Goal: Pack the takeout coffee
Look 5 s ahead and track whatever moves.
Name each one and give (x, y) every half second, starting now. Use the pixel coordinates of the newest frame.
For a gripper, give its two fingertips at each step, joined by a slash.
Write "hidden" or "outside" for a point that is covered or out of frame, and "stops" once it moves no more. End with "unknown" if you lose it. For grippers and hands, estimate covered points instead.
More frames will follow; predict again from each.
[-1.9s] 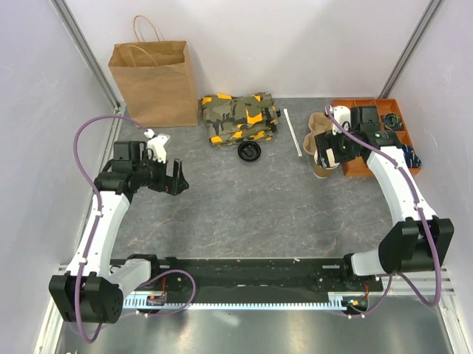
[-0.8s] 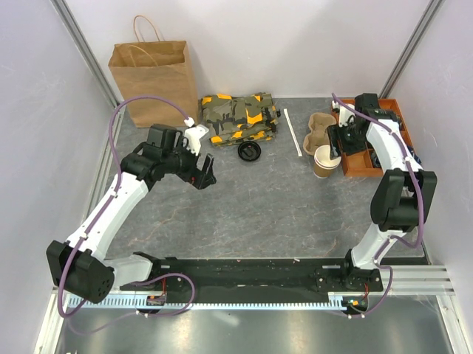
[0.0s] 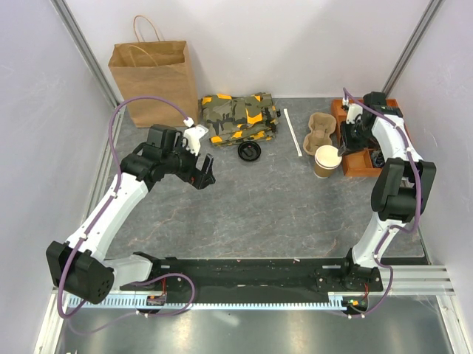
brown paper coffee cup: (326, 160) (328, 159) (335, 148) (300, 152) (258, 170) (238, 186) (240, 180) stops
robot's left gripper: (196, 167)/(214, 180) (202, 161)/(220, 173) (226, 151)/(242, 158) (217, 140)/(235, 149) (169, 152)/(186, 152) (170, 169)/(188, 170) (171, 169)/(188, 169) (171, 169)/(189, 169) (171, 168)/(188, 168) (168, 156)/(186, 157) (161, 140)/(181, 147)
robot's right gripper: (339, 154)/(342, 154) (340, 153)/(340, 153) (348, 146)/(348, 146) (345, 123)/(345, 123) (268, 160)/(268, 160) (243, 176)/(243, 176) (248, 169)/(248, 169) (248, 168)/(248, 168) (247, 167)/(254, 160) (260, 138)/(269, 134) (258, 147)/(265, 144)

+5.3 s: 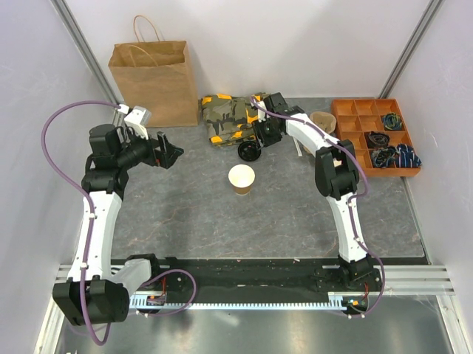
black plastic cup lid: (249, 151) (251, 150) (254, 144) (254, 138) (246, 169) (247, 175) (247, 176) (244, 179) (241, 188) (245, 182) (239, 171)
robot's left gripper: (161, 142)/(182, 149) (162, 143)/(182, 150) (164, 141)/(183, 149) (196, 142)/(205, 171) (229, 173)/(231, 185) (234, 166)/(236, 173) (237, 170)/(239, 175) (237, 171)/(237, 171) (233, 176)/(233, 176) (240, 175)/(240, 175) (230, 160)/(230, 160)
robot's right gripper: (258, 148)/(265, 146) (258, 151)/(263, 149) (265, 142)/(265, 142) (253, 142)/(253, 142) (241, 175)/(241, 175) (242, 181)/(242, 181) (241, 182)/(241, 182) (241, 182)/(240, 184) (253, 137)/(264, 134) (285, 114)/(307, 103) (288, 131)/(307, 124)

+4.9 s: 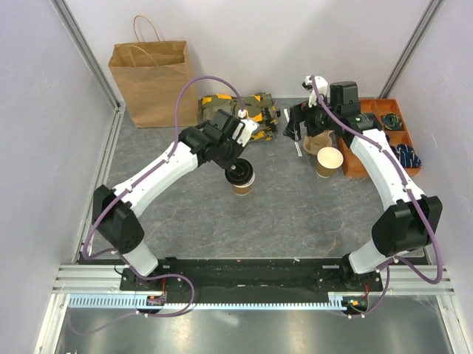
robot's left gripper: (232, 163)/(232, 163) (233, 162)/(233, 162) (235, 166)/(235, 166) (236, 164)/(236, 164) (236, 166)/(236, 166) (236, 168)/(236, 168) (233, 167)/(237, 170) (229, 154)/(242, 164) (210, 161)/(226, 169) (224, 166)/(229, 167) (227, 168)/(230, 168)
robot's right gripper: (285, 132)/(304, 124) (288, 133)/(306, 127) (287, 134)/(304, 129) (287, 134)/(304, 129) (286, 134)/(304, 129) (286, 135)/(303, 130) (285, 136)/(302, 131) (281, 136)/(296, 132) (242, 154)/(248, 155) (241, 164)/(241, 164) (242, 172)/(242, 172)

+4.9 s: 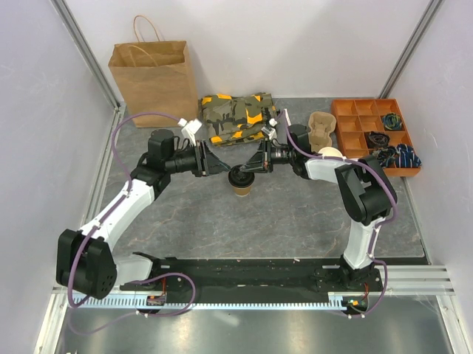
robot's left gripper: (226, 168)/(230, 168) (230, 168)/(231, 168) (233, 169)/(233, 169) (237, 177)/(237, 177) (232, 165)/(232, 165) (233, 169)/(237, 170) (232, 162)/(233, 163) (236, 175)/(236, 175) (236, 167)/(236, 167) (234, 174)/(234, 174) (233, 172)/(233, 172)

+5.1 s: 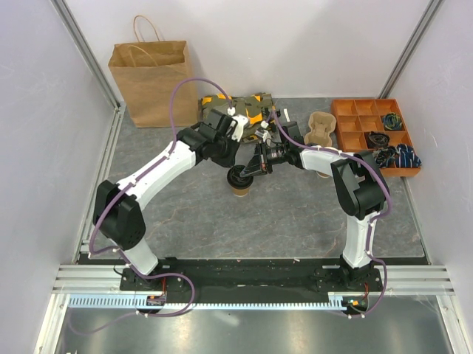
robot's left gripper: (233, 163)/(233, 163) (232, 170)/(232, 170) (229, 166)/(231, 167) (231, 167)/(231, 167) (230, 172)/(230, 172) (234, 156)/(234, 156) (234, 169)/(234, 169) (237, 156)/(237, 156) (240, 171)/(240, 171) (236, 160)/(237, 161) (223, 155)/(228, 156)

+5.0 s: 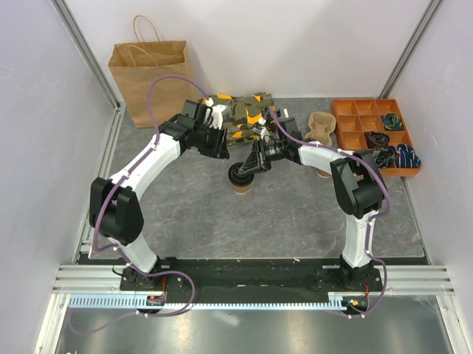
brown paper coffee cup: (241, 178) (241, 178) (241, 180) (245, 182) (248, 182) (249, 183) (251, 186) stops
black plastic cup lid: (241, 174) (241, 174) (241, 176) (244, 179) (248, 178) (248, 177) (250, 181) stops
robot's left gripper: (223, 155)/(229, 157) (229, 168)/(234, 169) (230, 170)/(234, 171) (232, 178)/(236, 179) (234, 177)/(239, 178) (225, 180)/(228, 179) (231, 182)/(232, 182) (236, 183)/(238, 183) (238, 174)/(239, 175) (239, 180)/(239, 180) (240, 181)/(240, 181)
robot's right gripper: (240, 173)/(242, 174) (240, 172)/(241, 173) (239, 170)/(241, 172) (244, 155)/(248, 158) (254, 168)/(262, 169) (250, 165)/(254, 165) (246, 165)/(254, 164) (259, 161)/(261, 160) (257, 176)/(258, 176) stops

